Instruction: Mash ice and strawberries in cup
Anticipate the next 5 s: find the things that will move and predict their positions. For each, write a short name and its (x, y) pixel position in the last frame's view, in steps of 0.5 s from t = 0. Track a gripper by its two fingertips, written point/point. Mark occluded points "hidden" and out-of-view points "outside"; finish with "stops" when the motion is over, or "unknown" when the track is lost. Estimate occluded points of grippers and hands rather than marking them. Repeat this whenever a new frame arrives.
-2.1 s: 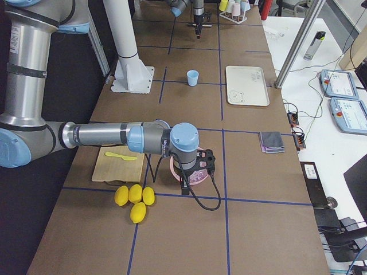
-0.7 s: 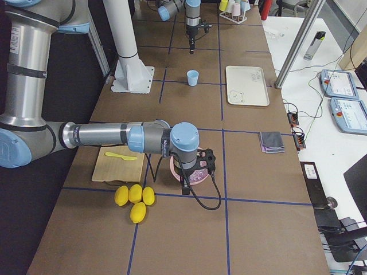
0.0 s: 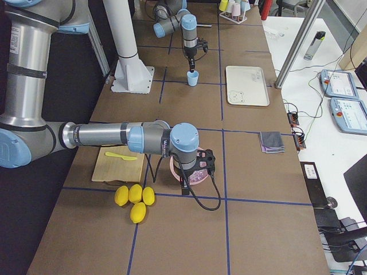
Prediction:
robot's left gripper: (192, 69)/(193, 72) (194, 71)/(195, 74) (193, 66)/(195, 75) (198, 51)/(198, 59) (208, 27)/(205, 34) (211, 9)/(209, 16) (208, 11)/(206, 17) (208, 16)/(208, 22) (207, 20)/(207, 24) (205, 23)/(205, 27) (205, 24)/(204, 28)

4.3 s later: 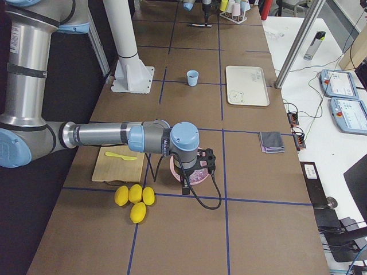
metal muddler with black tip: (200, 25) (200, 25) (200, 25) (205, 25) (214, 25) (219, 26) (224, 27) (220, 32) (210, 40) (204, 48) (199, 55)
robot's left gripper: (206, 22)/(205, 26) (205, 23)/(205, 28) (205, 25)/(205, 28) (207, 26)/(207, 27) (218, 25)/(217, 26) (228, 23)/(226, 24) (232, 23)/(228, 24) (223, 30)/(219, 31) (204, 41)/(200, 41) (200, 45)/(195, 46) (201, 53)/(197, 53)

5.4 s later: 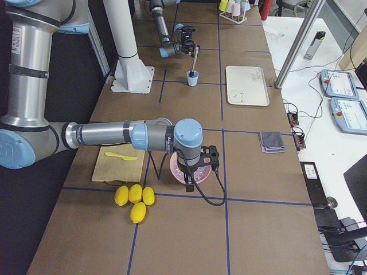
metal muddler with black tip: (195, 61) (195, 62) (195, 62) (198, 61) (203, 60) (207, 58) (208, 48) (209, 37) (208, 27) (204, 18) (201, 15)
robot's left gripper: (198, 56)/(194, 57) (198, 59)/(194, 60) (199, 57)/(195, 57) (204, 51)/(200, 52) (210, 55)/(206, 56) (213, 56)/(210, 58) (211, 54)/(208, 56) (215, 41)/(212, 43) (217, 25)/(216, 27) (213, 15)/(212, 17) (206, 16)/(205, 18)

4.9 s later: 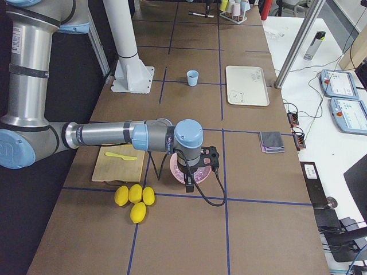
metal muddler with black tip: (201, 14) (201, 18) (200, 22) stops
robot's left gripper: (207, 15)/(206, 17) (205, 19)/(205, 21) (205, 21)/(205, 23) (205, 21)/(205, 24) (205, 20)/(205, 25) (207, 10)/(206, 15) outside/(208, 5) outside outside stops

